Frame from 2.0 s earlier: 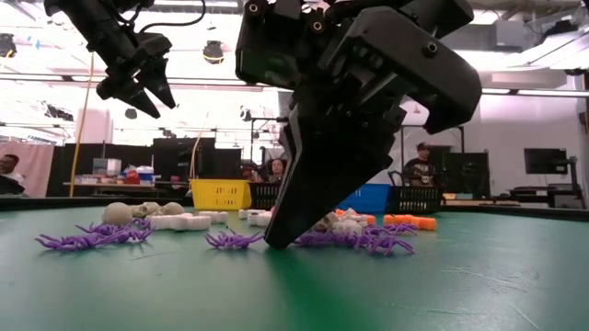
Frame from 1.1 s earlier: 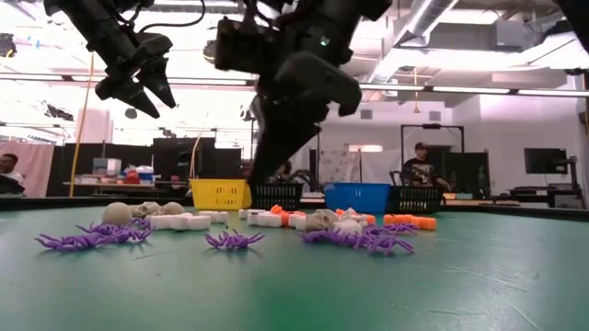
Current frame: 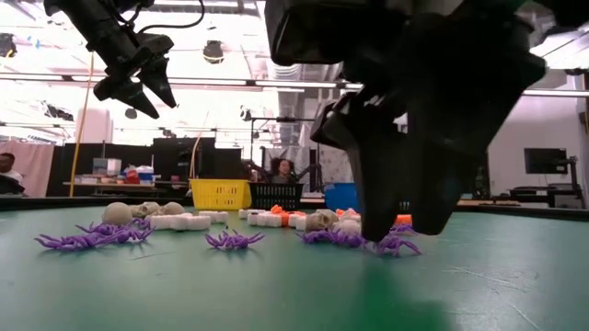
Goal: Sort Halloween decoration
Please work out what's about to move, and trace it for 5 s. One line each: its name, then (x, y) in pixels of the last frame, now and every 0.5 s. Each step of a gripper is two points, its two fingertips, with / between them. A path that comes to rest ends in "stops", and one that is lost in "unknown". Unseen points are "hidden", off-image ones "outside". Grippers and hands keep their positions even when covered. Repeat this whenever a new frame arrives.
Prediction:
purple toy spider: (391, 230) (391, 230) (391, 230) (391, 230) (389, 230) (387, 230) (386, 230) (385, 230) (379, 228) (367, 219) (374, 230)
robot's right gripper: (415, 227)/(370, 235) (432, 206)/(395, 215) (437, 48)/(437, 54) (397, 173)/(403, 177) (387, 222)/(394, 222) (394, 230)/(396, 227) (397, 232)/(399, 230) (396, 231)/(397, 230) (392, 227)/(392, 227) (376, 206)/(376, 206) (336, 154)/(337, 155)

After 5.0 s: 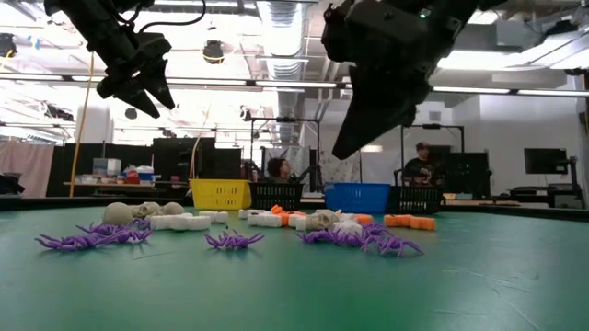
purple toy spider: (374, 230) (371, 229) (369, 229) (365, 228) (347, 211) (349, 216) (351, 222) stops
robot's right gripper: (336, 154)/(337, 155) (364, 194)/(369, 199) (374, 239)/(378, 239) (377, 241)/(378, 241) (357, 211)/(357, 211) (306, 158)/(306, 158) (288, 136)/(288, 136) (284, 130)/(288, 132) (281, 129)/(287, 132) (304, 140)/(310, 149) (338, 165)/(355, 174)

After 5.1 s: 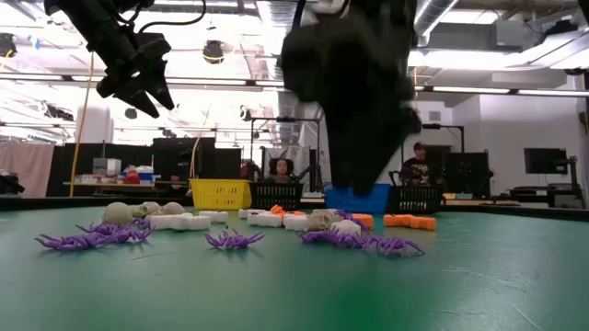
purple toy spider: (351, 222) (354, 221) (352, 191) (297, 144) (276, 149) hidden hidden hidden hidden hidden hidden
beige toy skull: (323, 222) (321, 221) (319, 221) (319, 221) (319, 221) (319, 221) (319, 221) (319, 221) (319, 221) hidden (306, 221)
robot's right gripper: (338, 187)/(360, 194) (342, 216)/(361, 215) (351, 191)/(352, 191) (279, 127)/(279, 127) (272, 148)/(272, 148) (280, 154)/(289, 158) (275, 141)/(287, 151) (298, 97)/(310, 115) (292, 130)/(303, 148) (297, 185)/(304, 193) (308, 234)/(316, 234)

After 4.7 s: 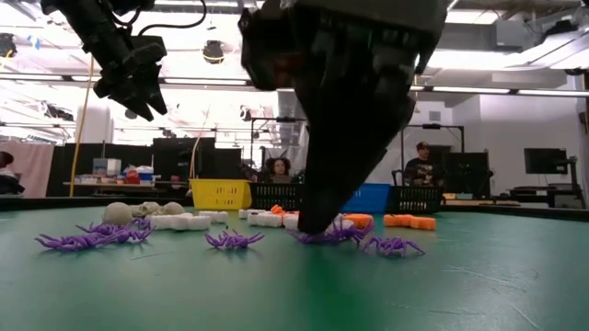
purple toy spider: (311, 236) (315, 234) (320, 234) (324, 234) (324, 234) (325, 234) (326, 234) (327, 234) hidden hidden hidden
purple toy spider: (349, 233) (352, 232) (363, 232) (366, 239) stops
white toy ghost: (340, 227) (344, 227) (348, 227) (354, 227) stops
robot's right gripper: (302, 223)/(309, 225) (295, 221)/(307, 223) (311, 225)/(317, 226) (313, 225)/(313, 225) (274, 141)/(274, 141) (292, 170)/(318, 180) (314, 245)/(334, 240) (325, 243)/(327, 243) (307, 160)/(308, 161) (256, 140)/(257, 141) (280, 146)/(285, 148)

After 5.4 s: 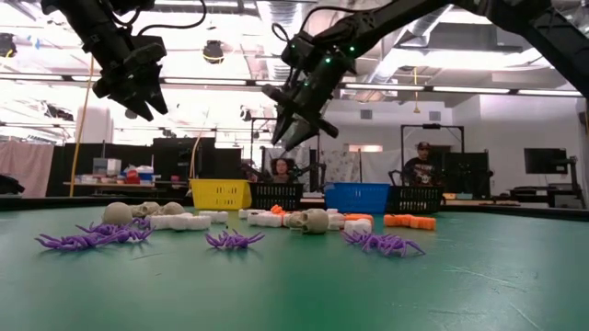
purple toy spider: (366, 239) (366, 239) (366, 239) (366, 239) (366, 239) (361, 235) (330, 210) (284, 172) (268, 164) (279, 165) hidden
robot's right gripper: (272, 143)/(285, 150) (302, 135)/(318, 148) (352, 169)/(393, 180) (357, 217)/(405, 225) (334, 239)/(387, 248) (372, 250)/(396, 251) (373, 241)/(373, 241) (304, 178)/(304, 178) (275, 167)/(275, 167) (282, 163)/(283, 164) (272, 157)/(282, 163)

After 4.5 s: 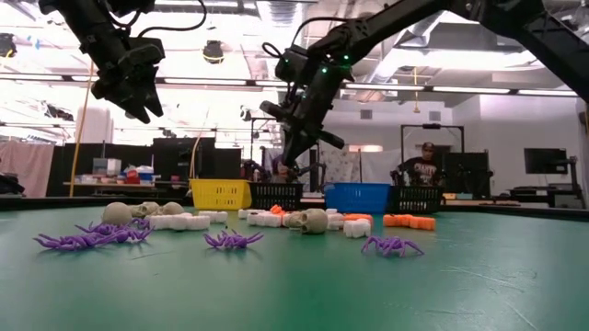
purple toy spider: (392, 246) (392, 246) (392, 246) (392, 246) (392, 246) (392, 246) (317, 230) (291, 229) (282, 232) (272, 235) (272, 235)
robot's right gripper: (282, 163)/(283, 164) (272, 157)/(282, 163) (272, 129)/(286, 141) (323, 126)/(366, 147) (369, 205)/(411, 207) (387, 253)/(432, 252) (388, 254)/(403, 255) (358, 228)/(360, 228) (263, 180)/(280, 195) (266, 174)/(274, 195) (259, 179)/(265, 195)

